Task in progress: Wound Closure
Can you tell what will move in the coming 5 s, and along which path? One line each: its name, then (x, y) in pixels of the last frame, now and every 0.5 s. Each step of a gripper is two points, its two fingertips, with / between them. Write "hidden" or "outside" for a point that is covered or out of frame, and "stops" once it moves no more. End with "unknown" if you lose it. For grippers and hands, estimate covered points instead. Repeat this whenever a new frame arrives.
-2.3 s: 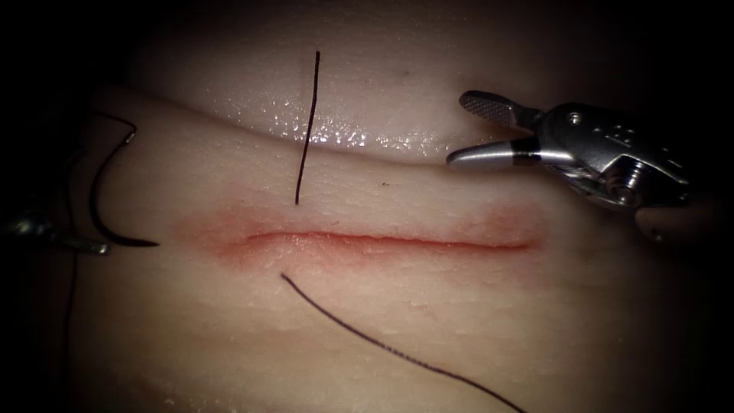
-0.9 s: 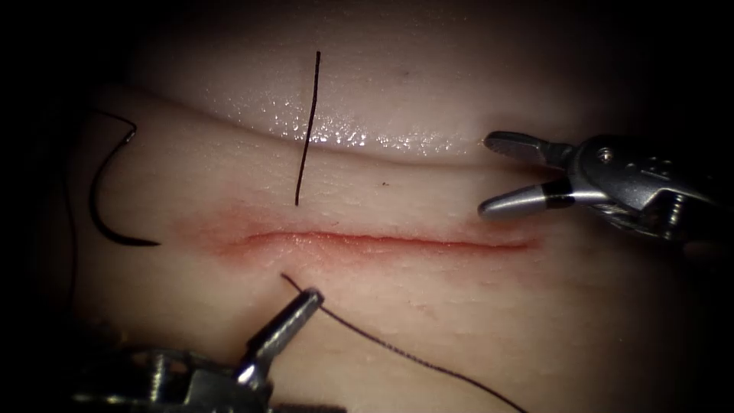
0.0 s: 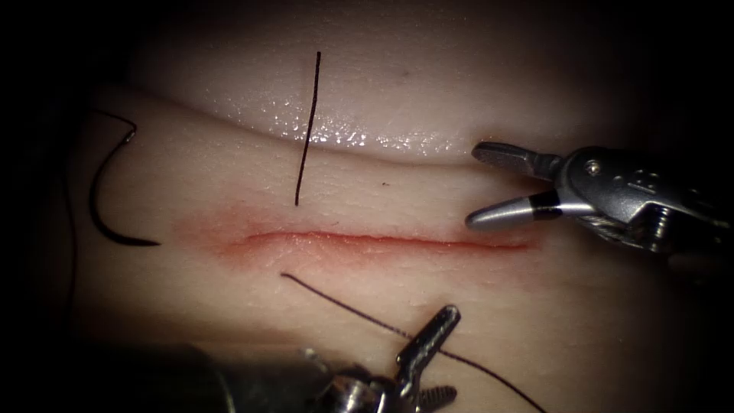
black suture thread: (335, 301) (315, 304) (295, 307) (273, 302) (252, 271) (252, 270) (249, 269) (246, 271) (260, 278) (297, 268) (316, 241)
left gripper: (454, 310)/(455, 394) (442, 324)/(444, 384) (430, 338)/(433, 375) (410, 350)/(414, 370) (369, 358)/(367, 379) (356, 367)/(353, 387) (348, 365)/(345, 387) (341, 365)/(338, 386) (327, 334)/(328, 391) (325, 275)/(337, 383) (371, 260)/(389, 352)
right gripper: (474, 150)/(467, 221) (461, 161)/(459, 234) (448, 171)/(452, 247) (414, 183)/(424, 263) (302, 205)/(320, 290) (238, 229)/(264, 314) (216, 250)/(250, 333) (197, 270)/(221, 324) (208, 278)/(214, 293) (231, 232)/(234, 247) (227, 192)/(229, 205)

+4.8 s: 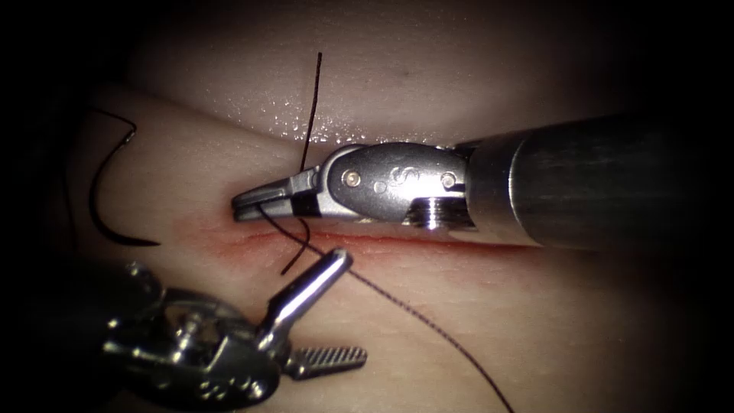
black suture thread: (313, 249) (321, 229) (322, 231) (323, 232) (323, 233) (277, 229) (231, 226) (223, 211) (225, 193) (228, 176) (224, 179)
left gripper: (346, 255)/(366, 357) (407, 268)/(423, 345) (431, 271)/(443, 338) (455, 274)/(463, 331) (478, 276)/(483, 324) (322, 295)/(328, 329) (165, 313)/(173, 335) (131, 310)/(139, 329) (128, 302)/(135, 320) (125, 294)/(130, 312) (142, 277)/(148, 294)
right gripper: (233, 202)/(235, 216) (218, 177)/(220, 189) (218, 180)/(221, 193) (219, 183)/(221, 196) (219, 186)/(221, 200) (251, 199)/(254, 213) (284, 213)/(286, 227) (277, 196)/(279, 209) (261, 171)/(262, 183) (244, 146)/(245, 158) (226, 148)/(227, 160)

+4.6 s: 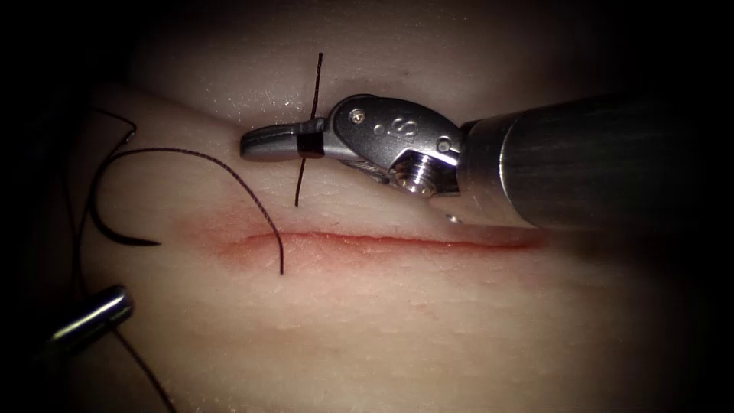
black suture thread: (228, 172) (222, 180) (217, 188) (215, 197) (231, 206) (246, 216) (258, 224) (257, 228) (252, 225) (255, 213) (265, 207)
left gripper: (124, 293)/(130, 310) (147, 274)/(152, 290) (170, 255)/(175, 270) (194, 242)/(198, 256) (222, 251)/(226, 266) (250, 261)/(253, 276) (268, 260)/(270, 276) (244, 216)/(245, 234) (227, 162)/(226, 182) (244, 108)/(244, 128) (269, 105)/(269, 122)
right gripper: (241, 141)/(242, 153) (222, 150)/(223, 162) (203, 159)/(204, 171) (187, 163)/(188, 179) (182, 148)/(182, 184) (177, 132)/(177, 190) (176, 125)/(176, 200) (192, 155)/(197, 228) (198, 179)/(207, 254) (199, 198)/(213, 274) (210, 211)/(231, 288)

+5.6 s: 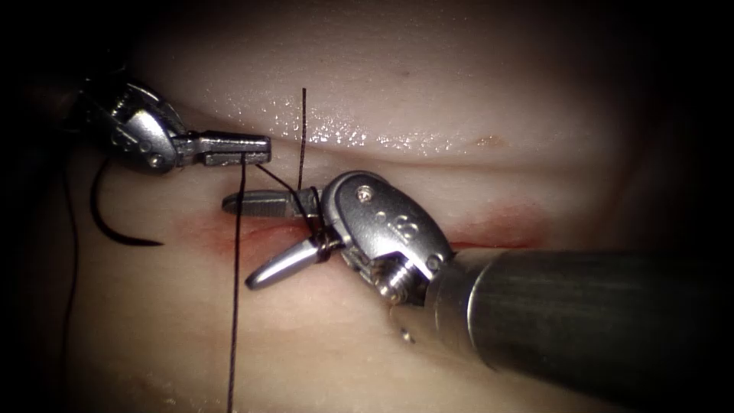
black suture thread: (273, 212) (282, 227) (288, 228) (294, 229) (302, 228) (310, 220) (308, 215) (305, 213) (296, 219) (275, 204) (286, 192)
left gripper: (270, 142)/(270, 157) (252, 200)/(252, 213) (273, 196)/(273, 211) (293, 193)/(294, 208) (311, 187)/(312, 201) (315, 172)/(316, 184) (312, 171)/(313, 183) (305, 187)/(306, 201) (283, 181)/(285, 196) (244, 115)/(245, 130) outside
right gripper: (222, 203)/(247, 285) (245, 176)/(263, 251) (257, 154)/(261, 222) (269, 133)/(260, 192) (285, 115)/(264, 166) (308, 112)/(280, 155) (305, 116)/(278, 147) (307, 123)/(304, 131) (300, 128)/(297, 136) (289, 155)/(285, 164) (282, 197)/(278, 207)

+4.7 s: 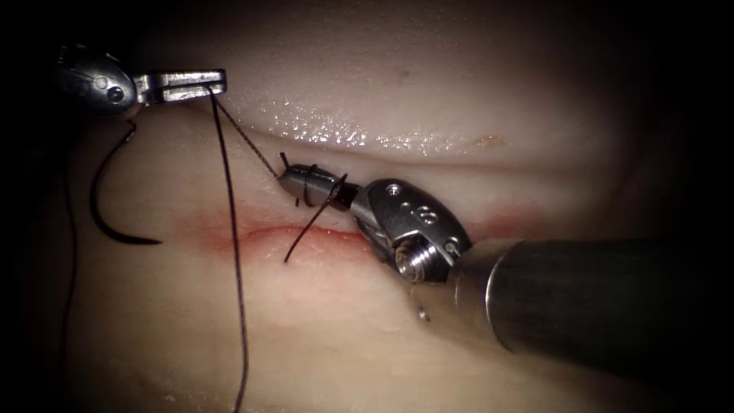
black suture thread: (264, 195) (301, 189) (338, 184) (350, 195) (344, 195) (342, 200) (312, 207) (287, 212) (280, 212) (273, 212) (268, 207)
left gripper: (225, 75)/(226, 89) outside outside outside outside outside outside (267, 17)/(271, 18) (245, 100)/(248, 110) (223, 182)/(225, 201) (210, 216)/(212, 235)
right gripper: (284, 171)/(280, 180) (281, 214)/(276, 225) (278, 257)/(273, 270) (283, 288)/(279, 299) (280, 297)/(275, 309) (278, 307)/(272, 319) (283, 293)/(267, 339) (283, 272)/(261, 341) (260, 223)/(246, 268) (237, 173)/(232, 194) (223, 137)/(221, 148)

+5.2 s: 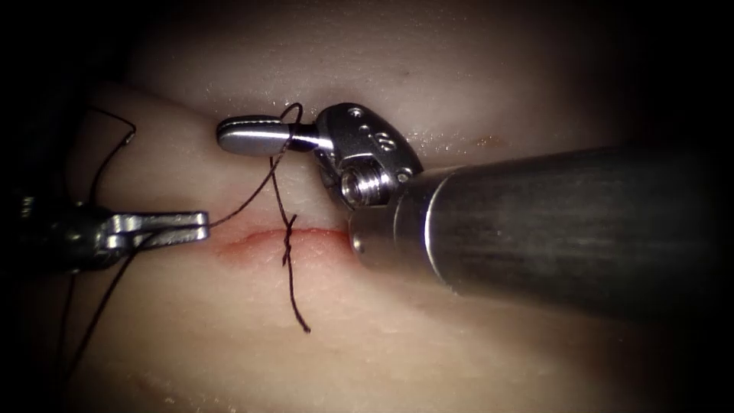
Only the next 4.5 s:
black suture thread: (267, 203) (264, 212) (262, 242) (268, 243) (270, 244) (271, 244) (274, 247) (274, 253) (274, 259) (276, 259)
left gripper: (208, 217)/(209, 234) (222, 192)/(224, 206) (253, 188)/(253, 203) (249, 202)/(249, 216) (245, 202)/(245, 217) (241, 198)/(242, 213) (241, 209)/(241, 225) (239, 246)/(239, 262) (239, 335)/(239, 349) (243, 402)/(243, 411)
right gripper: (219, 125)/(218, 137) (239, 147)/(239, 158) (243, 250)/(250, 264) (264, 285)/(274, 294) (264, 296)/(298, 317) (258, 303)/(321, 338) (271, 306)/(302, 323) (280, 290)/(291, 296) (279, 255)/(290, 261) (275, 240)/(286, 245)

